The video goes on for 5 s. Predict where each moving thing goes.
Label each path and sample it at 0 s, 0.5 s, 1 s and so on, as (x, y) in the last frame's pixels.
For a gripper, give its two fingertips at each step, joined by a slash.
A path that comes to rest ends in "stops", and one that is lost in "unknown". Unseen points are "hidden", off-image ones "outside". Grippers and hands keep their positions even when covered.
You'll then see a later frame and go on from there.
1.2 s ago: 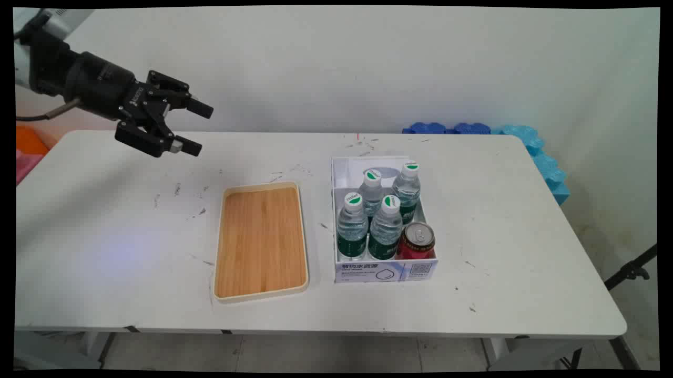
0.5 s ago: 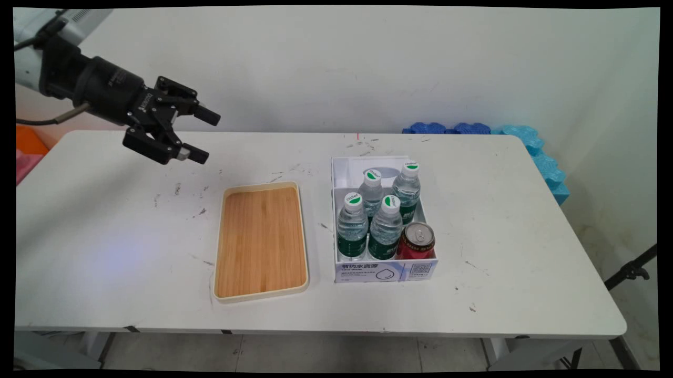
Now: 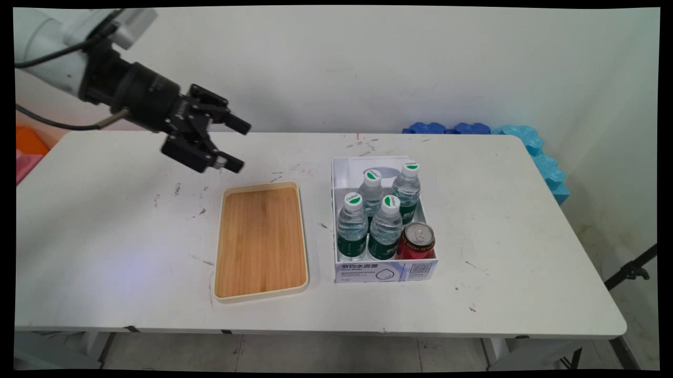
water bottle with green label: (352, 228) (352, 228) (352, 228) (352, 228) (352, 228) (352, 228) (353, 228) (355, 228) (351, 225) (342, 212) (322, 192)
black robot gripper: (241, 167)/(248, 129) (288, 186)/(289, 148) (323, 204)/(318, 166) (335, 219)/(329, 183) (345, 229)/(339, 194) (354, 237)/(348, 202) (362, 242)/(355, 207) (363, 240)/(358, 210) (359, 238)/(354, 208) (351, 223)/(347, 194) (331, 201)/(327, 173)

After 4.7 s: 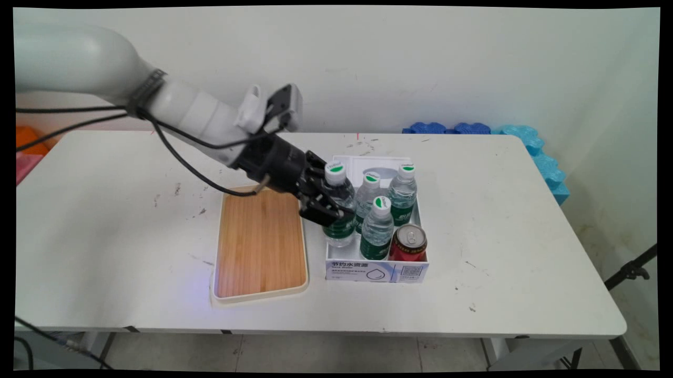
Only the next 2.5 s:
water bottle with green label: (338, 206) (308, 181) (282, 170) (276, 168) (273, 174) (270, 181)
black robot gripper: (348, 216)/(343, 187) (317, 189)/(314, 162) (290, 180)/(288, 153) (283, 176)/(282, 151) (281, 181)/(279, 157) (277, 188)/(276, 164)

